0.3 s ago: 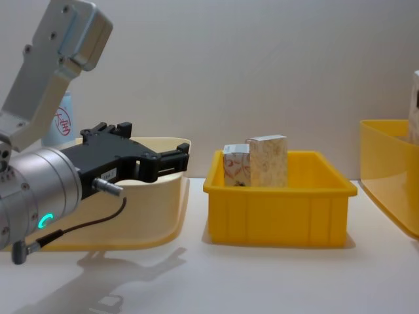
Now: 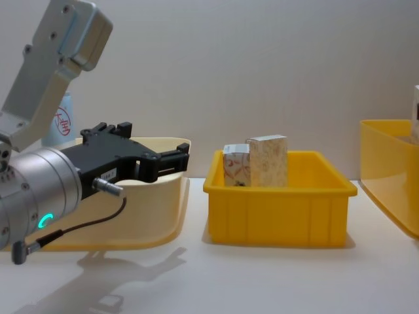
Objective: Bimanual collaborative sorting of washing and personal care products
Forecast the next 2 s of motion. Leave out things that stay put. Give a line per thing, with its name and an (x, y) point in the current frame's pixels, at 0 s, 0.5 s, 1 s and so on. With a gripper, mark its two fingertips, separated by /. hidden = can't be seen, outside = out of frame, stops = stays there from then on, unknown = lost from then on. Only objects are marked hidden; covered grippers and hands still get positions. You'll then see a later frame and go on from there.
right gripper: (418, 112)/(418, 110) (410, 120)/(418, 116) (402, 116)/(418, 112) (390, 96)/(418, 92) (382, 84)/(418, 81)

